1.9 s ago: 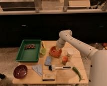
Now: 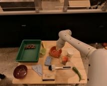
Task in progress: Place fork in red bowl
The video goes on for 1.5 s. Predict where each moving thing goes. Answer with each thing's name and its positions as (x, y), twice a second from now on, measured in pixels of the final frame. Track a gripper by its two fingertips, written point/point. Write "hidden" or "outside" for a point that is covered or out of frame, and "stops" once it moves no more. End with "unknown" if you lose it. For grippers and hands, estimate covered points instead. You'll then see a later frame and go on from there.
robot's right gripper: (58, 52)/(56, 50) (57, 51)/(56, 51) (57, 52)/(55, 50) (59, 54)/(52, 48)

